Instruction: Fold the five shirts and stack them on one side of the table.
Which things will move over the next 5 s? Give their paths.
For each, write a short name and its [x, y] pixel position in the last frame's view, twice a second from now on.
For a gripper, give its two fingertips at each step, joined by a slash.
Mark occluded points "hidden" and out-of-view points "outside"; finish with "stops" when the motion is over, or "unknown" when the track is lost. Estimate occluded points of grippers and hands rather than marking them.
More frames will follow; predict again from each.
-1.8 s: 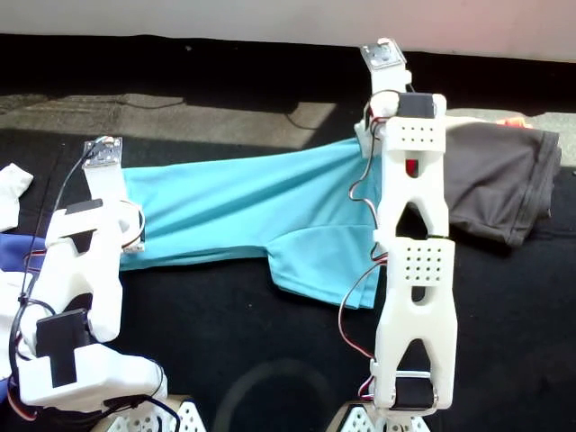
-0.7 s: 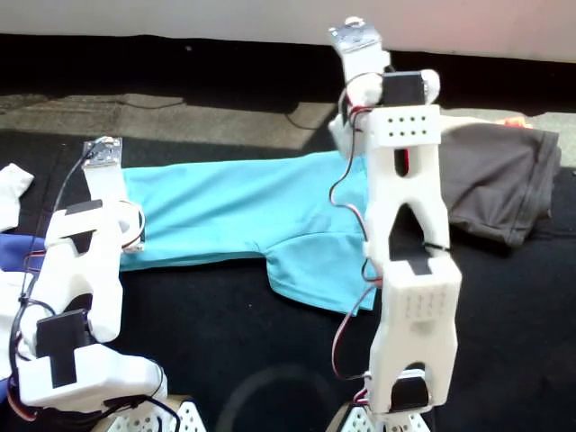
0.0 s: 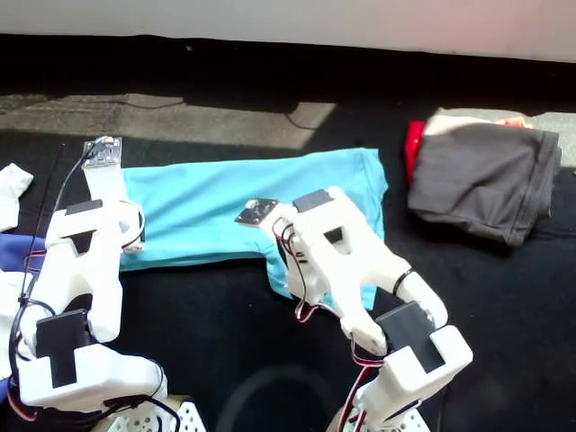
turquoise shirt: [257, 217] [256, 214] [256, 212] [249, 201] stops
right gripper: [320, 284]/[302, 293] [332, 258]/[325, 262] [338, 245]/[331, 247] [340, 200]/[332, 203] [346, 159]/[338, 162] [334, 162]/[327, 164] [306, 197]/[299, 200] [281, 194]/[274, 198] [256, 192]/[249, 195] [251, 206]/[243, 210] [250, 214]/[243, 217]

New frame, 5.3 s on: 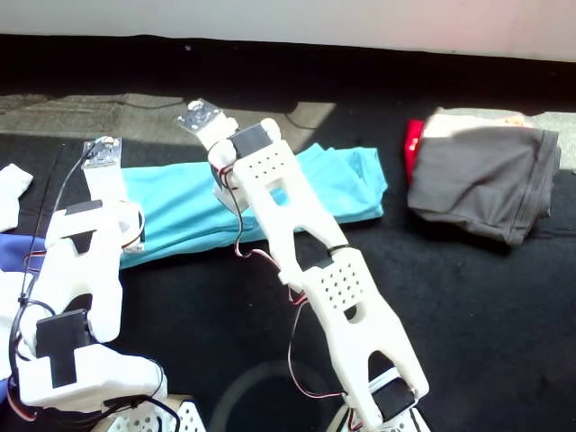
turquoise shirt: [246, 200] [245, 202] [244, 205] [244, 207] [240, 207] [235, 208] [230, 208] [206, 208] [197, 206] [227, 202] [260, 196]
left gripper: [110, 236]/[117, 236] [110, 236]/[117, 236] [109, 236]/[118, 236] [105, 236]/[123, 234] [105, 230]/[131, 226] [107, 223]/[139, 217] [108, 216]/[147, 207] [88, 209]/[110, 204] [102, 194]/[109, 192] [192, 176]/[199, 177] [276, 171]/[284, 174]
right gripper: [244, 203]/[237, 207] [241, 226]/[234, 229] [234, 231]/[227, 234] [234, 227]/[227, 230] [258, 219]/[250, 223] [287, 210]/[279, 214] [316, 202]/[307, 205] [348, 219]/[338, 222] [379, 253]/[369, 255] [398, 293]/[389, 294] [402, 312]/[393, 313]

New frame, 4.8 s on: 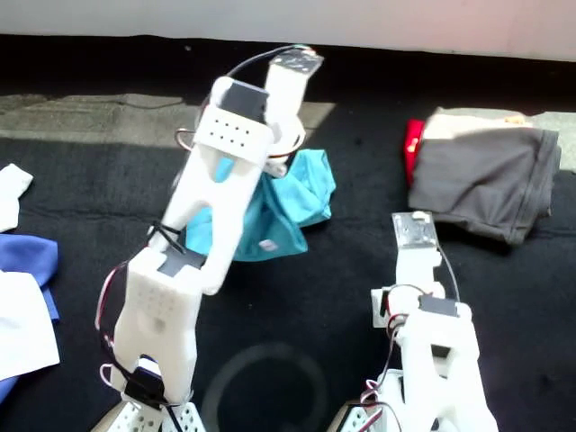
turquoise shirt: [254, 200] [270, 191] [265, 192] stops
left gripper: [263, 174]/[270, 176] [297, 167]/[304, 170] [273, 175]/[280, 178] [272, 182]/[279, 184] [285, 187]/[292, 190] [305, 203]/[312, 206] [300, 190]/[320, 199] [226, 167]/[254, 173] [134, 221]/[160, 221] [109, 252]/[133, 248] [108, 257]/[131, 252]
right gripper: [401, 311]/[392, 312] [402, 313]/[393, 314] [402, 313]/[393, 314] [402, 313]/[393, 314] [402, 313]/[393, 314] [402, 313]/[393, 314] [402, 313]/[393, 314] [413, 267]/[395, 267] [374, 198]/[346, 199] [335, 178]/[306, 181] [319, 178]/[302, 180]

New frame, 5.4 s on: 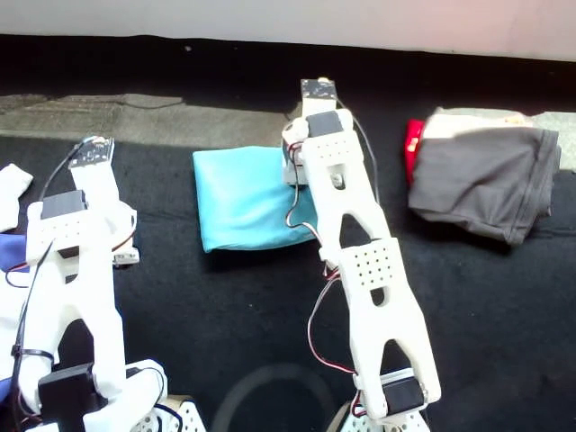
turquoise shirt: [266, 196] [311, 176] [372, 161] [447, 158] [471, 163] [487, 171] [491, 175] stops
white shirt: [13, 297] [13, 297] [13, 297] [13, 297] [13, 297] [13, 297] [13, 297] [13, 297] [12, 298] [20, 272] [101, 229]
dark blue printed shirt: [14, 293] [14, 293] [14, 293] [14, 293] [14, 293] [14, 293] [14, 293] [14, 293] [14, 293] [19, 294] [83, 255]
left gripper: [108, 257]/[131, 252] [108, 256]/[134, 250] [108, 254]/[136, 249] [108, 254]/[136, 248] [109, 256]/[137, 251] [110, 259]/[138, 254] [97, 257]/[128, 250] outside outside [2, 259]/[8, 254] [95, 209]/[103, 209]
right gripper: [311, 180]/[304, 181] [350, 153]/[343, 153] [396, 133]/[389, 133] [482, 132]/[474, 130] [520, 148]/[513, 145] [545, 169]/[538, 166] [562, 169]/[547, 162] [541, 150]/[519, 142] [516, 160]/[488, 152] [467, 244]/[439, 239] [435, 300]/[409, 295]

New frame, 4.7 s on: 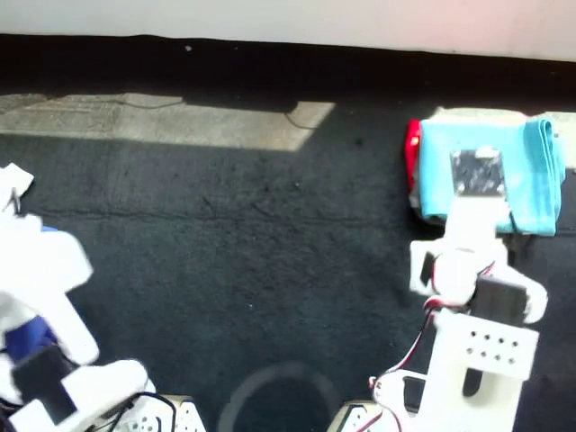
white shirt: [25, 254] [114, 217] [56, 198] [23, 214] [18, 229] [84, 230] [190, 232] [209, 226] stops
dark blue printed shirt: [22, 295] [98, 242] [70, 248] [57, 289] [56, 314] [55, 315] [53, 319] [58, 314] [62, 310] [47, 312] [32, 316]
left gripper: [2, 259]/[8, 254] [126, 193]/[134, 194] outside outside [7, 241]/[14, 236] [85, 236]/[93, 233] [215, 227]/[224, 229] [113, 241]/[148, 243] [51, 302]/[86, 296] [20, 325]/[37, 317] [3, 331]/[7, 324]
right gripper: [443, 286]/[417, 282] [429, 304]/[404, 300] [412, 303]/[387, 304] [404, 302]/[380, 305] [404, 301]/[380, 305] [404, 301]/[380, 305] [404, 301]/[380, 305] [393, 294]/[368, 298] [336, 270]/[313, 280] [314, 267]/[292, 279] [283, 263]/[262, 277]

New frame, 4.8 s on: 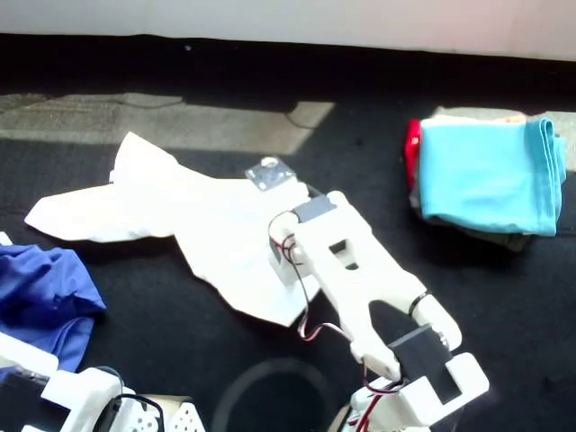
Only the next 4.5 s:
white shirt: [209, 225] [209, 225] [209, 225] [210, 223] [221, 214] [253, 214] [274, 218] [287, 224] stops
dark blue printed shirt: [34, 313] [28, 320] [23, 326] [23, 326] [23, 329] [23, 336] stops
left gripper: [3, 331]/[7, 324] outside outside outside outside [38, 248]/[71, 232] [66, 235]/[100, 221] [113, 212]/[147, 202] [121, 196]/[146, 189] [120, 183]/[132, 179]
right gripper: [308, 268]/[286, 281] [246, 255]/[226, 270] [192, 244]/[173, 261] [181, 232]/[164, 246] [234, 194]/[227, 198] [333, 181]/[325, 185] [382, 187]/[368, 191] [398, 204]/[375, 210] [369, 238]/[345, 248] [328, 276]/[307, 291]

